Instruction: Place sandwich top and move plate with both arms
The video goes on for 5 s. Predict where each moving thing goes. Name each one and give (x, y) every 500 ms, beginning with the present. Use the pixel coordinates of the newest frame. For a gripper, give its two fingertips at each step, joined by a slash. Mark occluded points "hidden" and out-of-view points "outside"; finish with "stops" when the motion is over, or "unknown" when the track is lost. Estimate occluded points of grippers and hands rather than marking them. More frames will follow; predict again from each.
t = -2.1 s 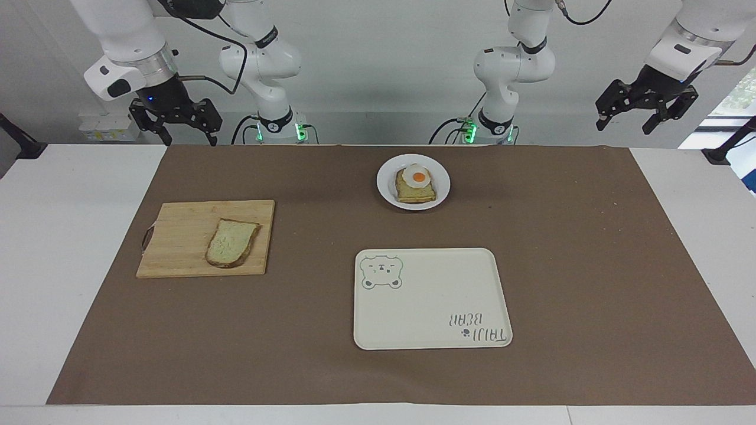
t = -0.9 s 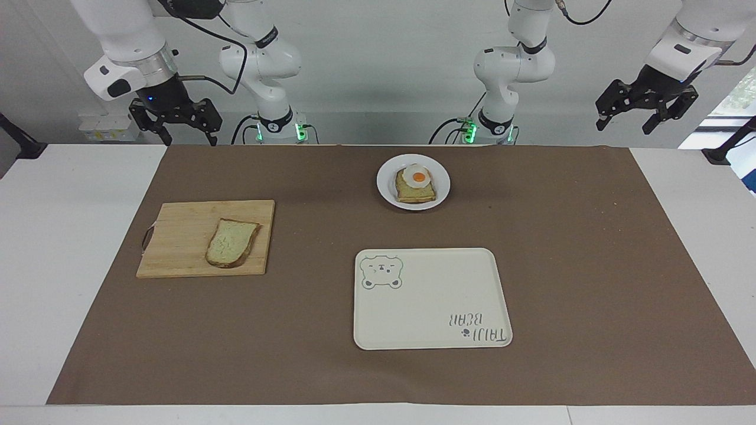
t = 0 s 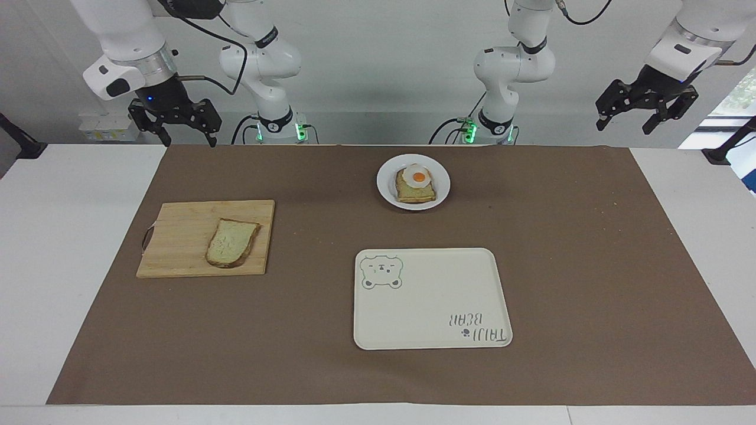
left gripper: (168, 146)/(213, 146) (167, 148)/(213, 148) (168, 147)/(214, 148) (168, 146)/(214, 148) (168, 146)/(214, 148) (168, 146)/(214, 148) (168, 146)/(214, 148) (167, 148)/(213, 150) (165, 178)/(210, 179) (165, 217)/(207, 218) (172, 245)/(211, 243)

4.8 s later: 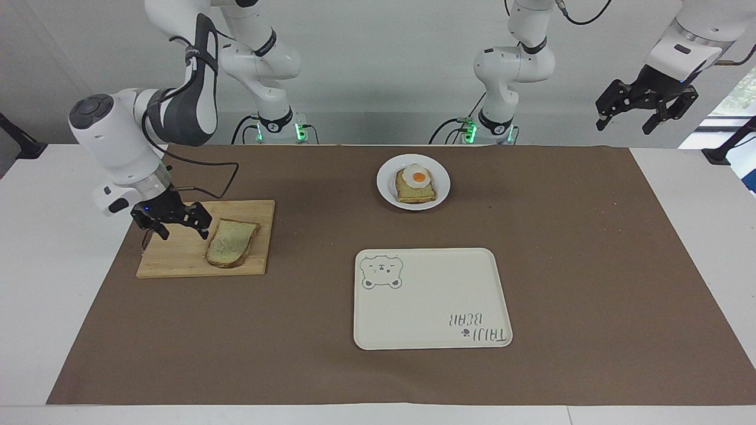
plain bread slice: (233, 242) (233, 242) (233, 242) (233, 242) (233, 243) (233, 243) (232, 234) (241, 215) (264, 207) (332, 192) (404, 179)
left gripper: (165, 238)/(206, 238) (184, 255)/(221, 252) (192, 258)/(225, 254) (196, 257)/(226, 252) (209, 256)/(220, 253) (212, 255)/(218, 252) (212, 246)/(217, 242) (221, 226)/(226, 221) (246, 219)/(251, 214) (316, 202)/(321, 197) (390, 187)/(396, 181)

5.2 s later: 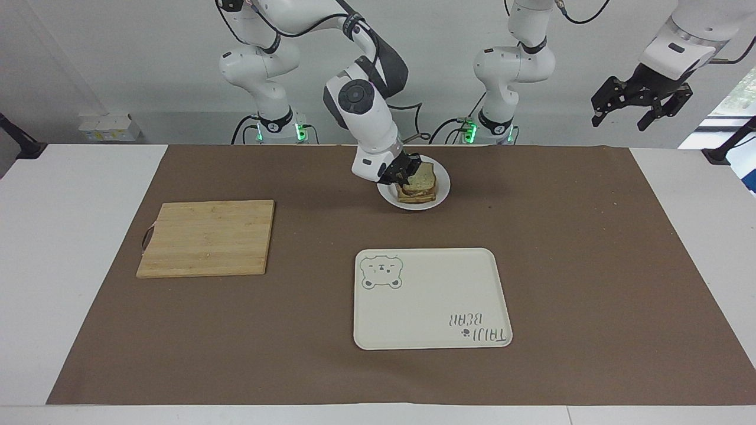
left gripper: (404, 185)/(410, 179) (404, 190)/(410, 184) (405, 195)/(411, 190) (399, 200)/(413, 192) (366, 210)/(398, 199) (319, 216)/(359, 206) (284, 198)/(328, 191) (262, 184)/(309, 179) (219, 160)/(267, 159) (162, 139)/(211, 141) (140, 140)/(187, 142)
right gripper: (594, 125)/(640, 130) (594, 125)/(640, 130) (594, 125)/(640, 130) (594, 125)/(640, 130) (590, 124)/(636, 129) (581, 124)/(625, 130) (544, 134)/(578, 146) (524, 146)/(554, 161) (494, 162)/(516, 178) (466, 174)/(478, 189) (450, 180)/(459, 191)

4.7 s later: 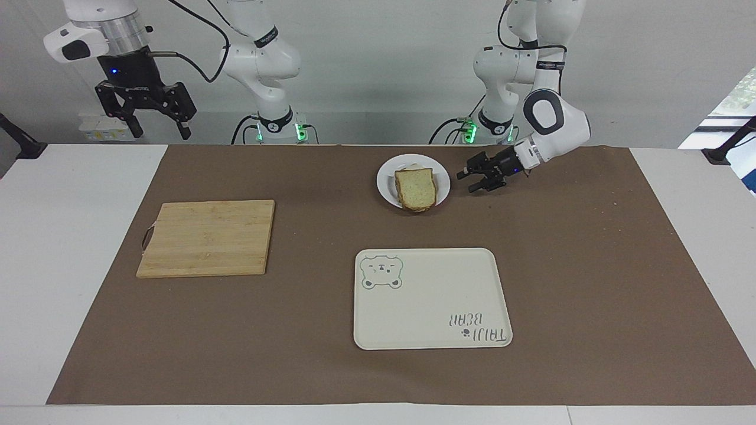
plain bread slice: (416, 189) (416, 189) (413, 191) (413, 195) (418, 208) (433, 235) (455, 290) (435, 309) stops
white round plate: (413, 182) (413, 182) (411, 182) (411, 184) (419, 194) (432, 220) (451, 271) (433, 292) stops
toast with fried egg: (416, 184) (416, 184) (413, 184) (413, 186) (420, 195) (433, 221) (452, 272) (435, 293) stops
right gripper: (457, 177)/(469, 190) (443, 183)/(450, 192) (438, 185)/(442, 191) (437, 189)/(440, 192) (446, 201)/(449, 204) (463, 225)/(466, 228) (485, 274)/(489, 278) (467, 293)/(470, 298) (463, 295)/(466, 299) (464, 292)/(475, 300) (479, 283)/(497, 293)

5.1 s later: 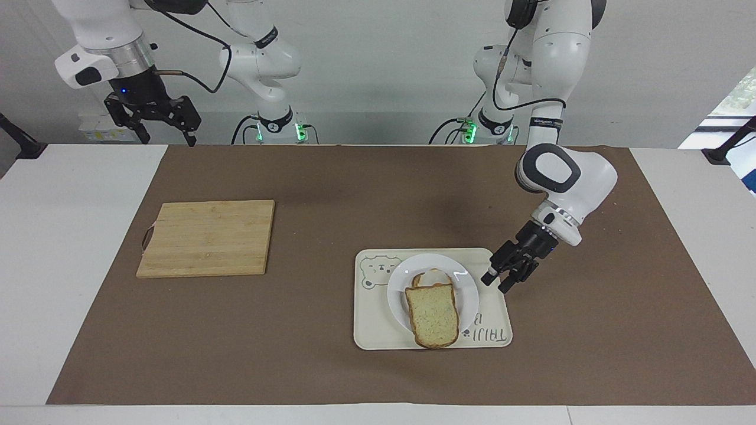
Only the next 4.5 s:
right gripper: (483, 281)/(502, 292) (530, 255)/(559, 269) (582, 207)/(624, 222) (607, 149)/(655, 161) (607, 132)/(655, 140) (609, 133)/(658, 139) (610, 133)/(658, 138) (603, 134)/(649, 139) (598, 134)/(644, 139) (597, 133)/(643, 138)

